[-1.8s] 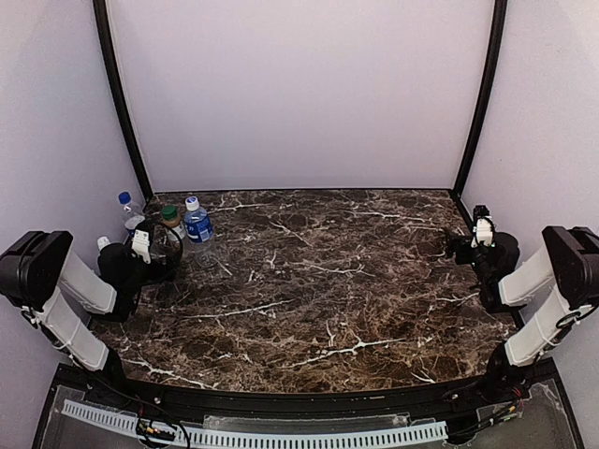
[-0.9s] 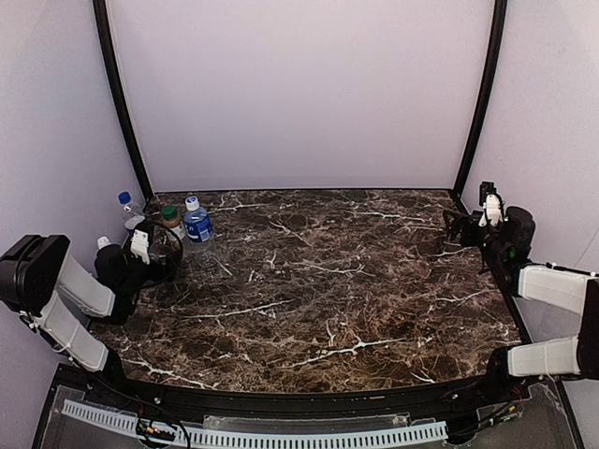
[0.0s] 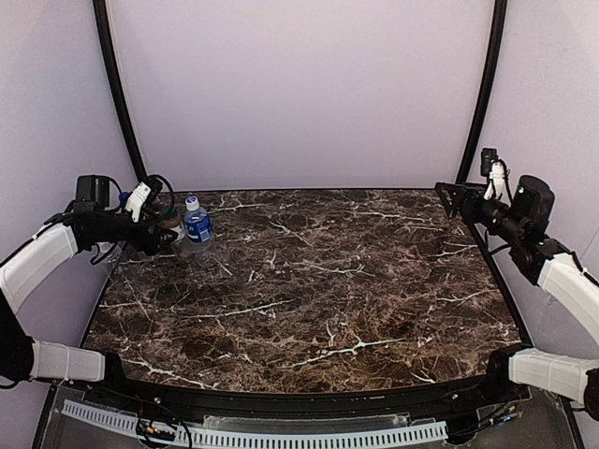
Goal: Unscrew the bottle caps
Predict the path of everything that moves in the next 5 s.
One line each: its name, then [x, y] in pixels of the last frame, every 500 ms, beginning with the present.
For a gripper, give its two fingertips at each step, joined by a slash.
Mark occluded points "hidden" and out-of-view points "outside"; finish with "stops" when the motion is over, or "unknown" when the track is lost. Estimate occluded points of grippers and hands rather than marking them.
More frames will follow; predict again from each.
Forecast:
clear unlabeled plastic bottle: [115, 269] [115, 269] [115, 269] [115, 269] [118, 262] [136, 218] [184, 205] [204, 200] [213, 192] [217, 180] [217, 171]
white bottle cap: [103, 242] hidden hidden hidden hidden [113, 173] [155, 174] [175, 171] [192, 161] [209, 133] [213, 117]
robot's left gripper: [156, 217]/[176, 236] [88, 212]/[117, 228] [91, 240]/[116, 246] [100, 241]/[113, 244] [102, 245]/[111, 248] [97, 183]/[105, 191] [168, 165]/[171, 176] [194, 161]/[195, 172] [182, 148]/[189, 179] [185, 178]/[197, 204] [216, 156]/[221, 172]
robot's right gripper: [436, 186]/[461, 186] [412, 177]/[437, 174] [397, 196]/[423, 189] [395, 198]/[421, 192] [386, 203]/[411, 193] [305, 261]/[311, 211] [231, 227]/[245, 181] [210, 239]/[220, 198] [216, 233]/[224, 208] [216, 190]/[235, 174] [200, 198]/[218, 181]

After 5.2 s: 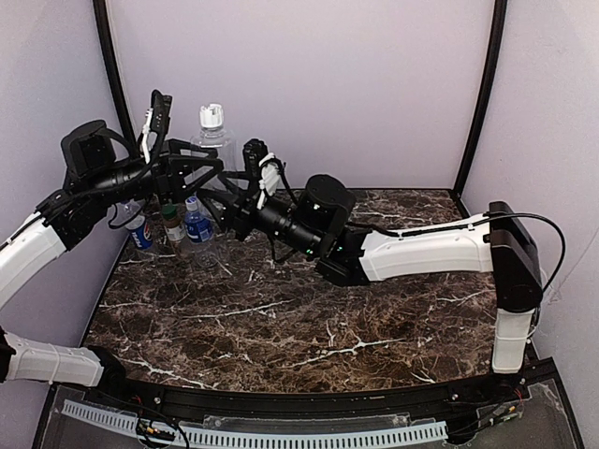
clear unlabeled plastic bottle: [216, 169] [215, 184] [210, 195] [207, 197] [210, 200] [222, 210] [219, 200] [215, 187] [216, 187] [217, 190] [215, 212]
white bottle cap: [212, 116] [220, 137] [237, 169] [237, 172] [245, 178] [268, 186] [266, 185] [264, 186] [266, 192] [266, 195] [260, 212]
robot's left gripper: [217, 153]/[222, 165] [214, 165]/[224, 183] [215, 176]/[229, 205] [213, 175]/[227, 204] [211, 173]/[230, 212] [209, 190]/[226, 237] [213, 191]/[223, 224] [210, 167]/[215, 197] [210, 166]/[214, 194] [210, 167]/[215, 196] [210, 200]/[211, 232]
robot's right gripper: [199, 194]/[217, 177] [212, 224]/[239, 187] [236, 161]/[269, 144] [226, 179]/[252, 169] [234, 179]/[245, 175] [252, 187]/[261, 187] [250, 192]/[271, 194] [262, 183]/[279, 192] [259, 187]/[268, 192] [259, 190]/[265, 193] [252, 224]/[259, 216]

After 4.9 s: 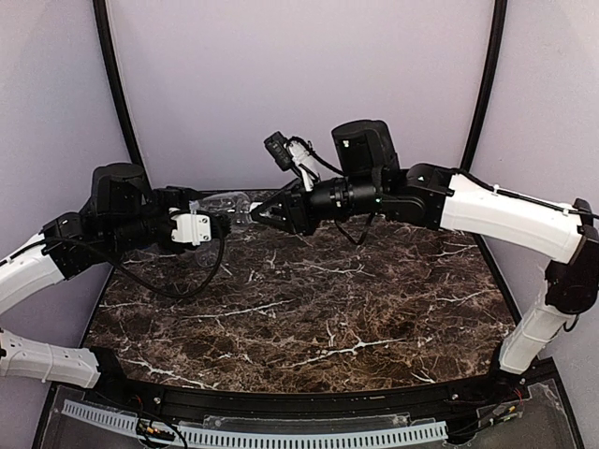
clear unlabeled plastic bottle: [214, 208] [216, 242] [219, 242] [220, 212] [218, 200] [217, 202] [214, 258] [218, 249] [220, 215] [219, 201] [218, 203]
white bottle cap: [260, 212] hidden [263, 246] [265, 210] [265, 198] [263, 201] [258, 268] [261, 255] [266, 216] [267, 200] [265, 202]
robot's left gripper: [209, 194]/[212, 225] [213, 228]/[210, 261] [218, 234]/[213, 267] [214, 199]/[218, 229] [211, 180]/[216, 209] [210, 180]/[215, 209] [216, 239]/[210, 269] [215, 243]/[209, 273] [215, 195]/[219, 224] [211, 179]/[217, 207] [210, 181]/[215, 209]
robot's right gripper: [252, 217]/[259, 210] [254, 257]/[256, 239] [261, 260]/[257, 243] [260, 217]/[286, 171] [261, 195]/[278, 197] [259, 199]/[266, 200] [258, 279]/[258, 261] [258, 276]/[244, 243] [268, 214]/[298, 169] [265, 206]/[278, 211] [258, 202]/[262, 205]

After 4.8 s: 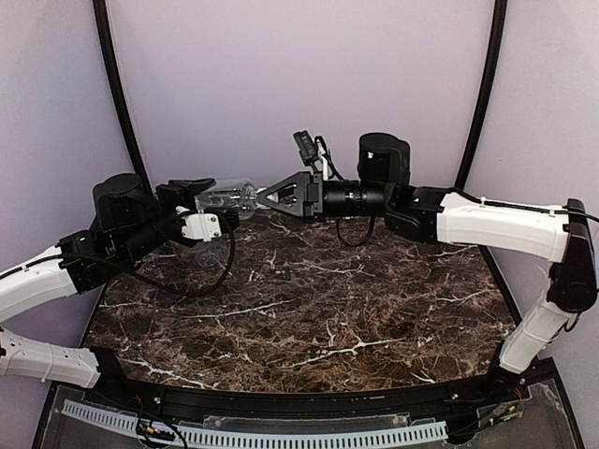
clear unlabeled plastic bottle: [218, 199] [217, 207] [214, 256] [217, 251] [220, 221] [221, 209] [221, 209] [225, 238] [221, 239] [217, 232] [218, 223]
white bottle cap: [266, 198] [265, 207] [260, 265] [263, 258] [266, 223] [268, 211] [268, 209] [283, 227] hidden [417, 287] [416, 287]
robot's left gripper: [211, 179]/[216, 207] [211, 188]/[216, 216] [219, 242]/[213, 271] [216, 244]/[211, 273] [214, 200]/[217, 229] [213, 189]/[218, 217] [214, 189]/[218, 216] [215, 206]/[218, 234] [217, 238]/[218, 268] [212, 227]/[219, 257] [212, 221]/[219, 251]
robot's right gripper: [259, 198]/[265, 203] [255, 212]/[262, 210] [259, 280]/[255, 266] [259, 275]/[242, 245] [282, 192]/[315, 157] [267, 203]/[289, 212] [257, 210]/[269, 216] [266, 229]/[272, 224] [355, 189]/[365, 183] [420, 284]/[430, 283] [404, 293]/[431, 290]

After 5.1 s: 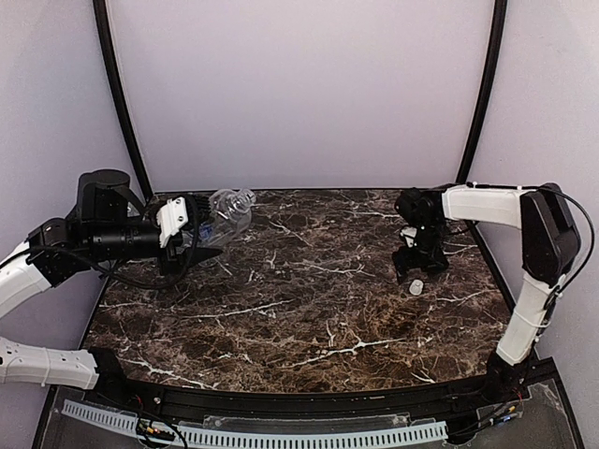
clear unlabeled plastic bottle: [218, 221] [212, 227] [207, 228] [203, 233] [351, 220] [427, 233] [436, 241] stops
robot's left gripper: [213, 220]/[220, 250] [221, 230]/[222, 263] [222, 232]/[221, 265] [219, 232]/[219, 268] [187, 241]/[209, 275] [159, 258]/[188, 275] [156, 258]/[184, 272] [158, 260]/[186, 274] [150, 222]/[175, 231] [99, 149]/[131, 152] [111, 184]/[133, 183]
robot's right gripper: [400, 282]/[428, 276] [262, 214]/[276, 177] [230, 214]/[232, 180] [219, 207]/[219, 196] [341, 188]/[350, 184] [430, 205]/[439, 204] [437, 215]/[446, 214] [426, 217]/[457, 212] [431, 174]/[463, 169] [407, 174]/[434, 169] [391, 189]/[419, 183]

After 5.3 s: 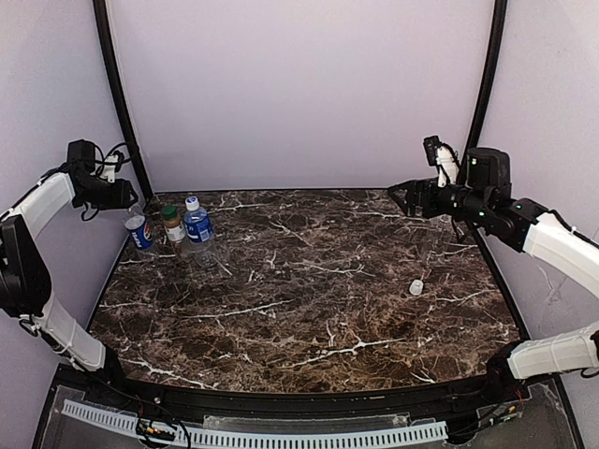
Pepsi bottle with blue cap: [138, 227] [159, 204] [180, 180] [203, 180] [219, 199] [223, 191] [225, 183] [223, 180] [216, 199] [208, 206] [204, 191]
robot's left gripper: [122, 200]/[136, 199] [122, 198]/[131, 199] [133, 90]/[143, 97] [205, 147]/[204, 160] [208, 148]/[205, 160] [214, 153]/[212, 174] [232, 182]/[237, 204] [235, 190]/[239, 201] [217, 193]/[226, 210] [205, 183]/[210, 202] [204, 175]/[208, 194]
robot's right gripper: [389, 191]/[417, 186] [389, 193]/[418, 188] [356, 206]/[379, 185] [258, 239]/[272, 191] [213, 243]/[225, 213] [219, 235]/[231, 218] [214, 226]/[229, 214] [205, 222]/[223, 209] [254, 219]/[282, 193] [253, 191]/[284, 188] [257, 188]/[276, 190]

